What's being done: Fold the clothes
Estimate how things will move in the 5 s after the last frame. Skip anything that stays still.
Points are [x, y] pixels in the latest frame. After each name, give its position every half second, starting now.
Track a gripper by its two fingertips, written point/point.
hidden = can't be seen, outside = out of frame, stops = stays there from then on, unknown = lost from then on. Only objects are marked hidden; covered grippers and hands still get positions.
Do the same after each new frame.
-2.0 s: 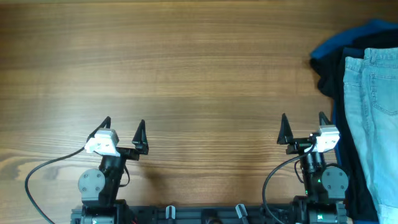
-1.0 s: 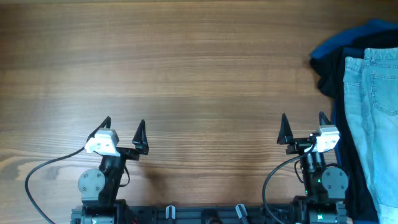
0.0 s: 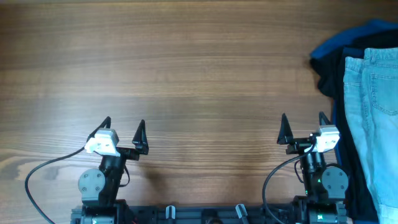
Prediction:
robot's right gripper: [284, 116]/[318, 113] [286, 114]/[308, 116] [313, 87]/[343, 95] [347, 46]/[383, 57] [357, 40]/[397, 40] [359, 64]/[388, 64] [358, 65]/[385, 66] [369, 70]/[379, 71] [367, 75]/[367, 75] [358, 69]/[358, 69] [347, 67]/[354, 69]

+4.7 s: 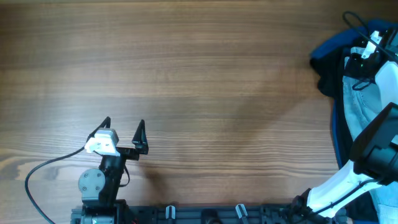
robot's right gripper: [353, 69]/[353, 69] [340, 64]/[353, 69] [349, 68]/[364, 72] [348, 70]/[362, 74] [352, 72]/[366, 75] [350, 75]/[359, 77] [353, 76]/[353, 76] [336, 74]/[352, 79] [359, 84]/[385, 111] [371, 108]/[387, 143] [356, 128]/[369, 163]

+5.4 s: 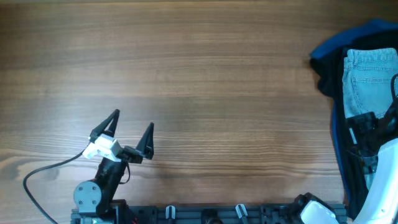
light blue denim shorts: [375, 121] [375, 121] [375, 121] [375, 121] [375, 121] [375, 121] [375, 121] [373, 119] [362, 111] [280, 104] [219, 107]
robot's left gripper: [118, 110]/[150, 123] [127, 112]/[155, 123] [133, 123]/[158, 129] stops
robot's right gripper: [352, 128]/[363, 161] [361, 98]/[372, 130] [331, 68]/[359, 82] [337, 70]/[369, 69] [343, 73]/[375, 71] [347, 75]/[378, 73] [355, 75]/[364, 74] [366, 69]/[367, 69] [337, 50]/[338, 50] [221, 56]/[222, 56] [143, 92]/[155, 90]

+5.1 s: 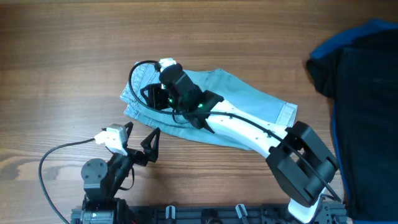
light blue denim shorts: [208, 108] [208, 108] [208, 108] [208, 108] [208, 108] [208, 108] [208, 108] [201, 104] [177, 98] [181, 99] [192, 101]
robot's left gripper: [133, 124]/[158, 130] [131, 123]/[157, 129] [127, 118]/[153, 124] [120, 103]/[148, 99] [136, 130]/[152, 108] [138, 124]/[153, 102] [136, 114]/[143, 102] [132, 103]/[132, 103] [112, 109]/[112, 108] [117, 114]/[117, 113] [126, 117]/[126, 117]
robot's right gripper: [140, 93]/[153, 90] [247, 64]/[272, 77] [260, 81]/[288, 98] [260, 80]/[288, 97] [260, 81]/[288, 97] [260, 81]/[288, 97] [260, 82]/[288, 99] [253, 82]/[280, 100] [241, 110]/[241, 110] [239, 115]/[239, 115] [256, 111]/[256, 112]

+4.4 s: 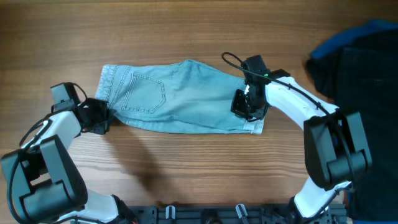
light blue denim shorts: [178, 99] [189, 100] [200, 102] [209, 103] [209, 103] [206, 102] [190, 98] [185, 97] [185, 97] [184, 97] [188, 98]
robot's left gripper: [116, 113]/[116, 113] [124, 115]/[124, 114] [141, 125]/[141, 125] [133, 130]/[142, 114] [151, 89]/[151, 89] [153, 96]/[153, 96] [134, 88]/[134, 88] [129, 88]/[129, 88] [128, 88]/[128, 88] [125, 88]/[125, 88] [119, 91]/[119, 91]
robot's right gripper: [236, 115]/[236, 115] [254, 113]/[254, 113] [267, 100]/[268, 100] [267, 91]/[279, 97] [271, 95]/[272, 95] [271, 95]/[272, 95] [269, 100]/[270, 100] [269, 95]/[269, 95] [246, 99]/[246, 99] [251, 101]/[251, 101] [258, 103]/[258, 103]

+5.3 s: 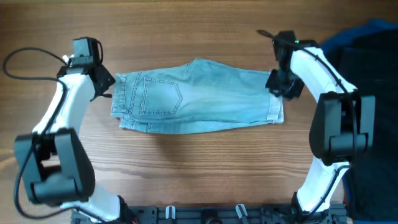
robot's left gripper: [99, 87]/[99, 87] [140, 71]/[140, 71] [144, 80]/[144, 80] [137, 80]/[137, 80] [113, 88]/[116, 86] [143, 113]/[143, 113] [139, 114]/[139, 114] [126, 119]/[126, 119] [98, 116]/[123, 100] [94, 109]/[119, 93] [93, 105]/[115, 89]
robot's right gripper: [278, 97]/[284, 99] [259, 71]/[259, 71] [257, 82]/[257, 82] [263, 81]/[263, 81] [272, 69]/[275, 70] [245, 113]/[245, 113] [247, 115]/[247, 115] [259, 117]/[261, 118] [266, 84]/[295, 90] [262, 93]/[288, 95] [260, 93]/[286, 96]

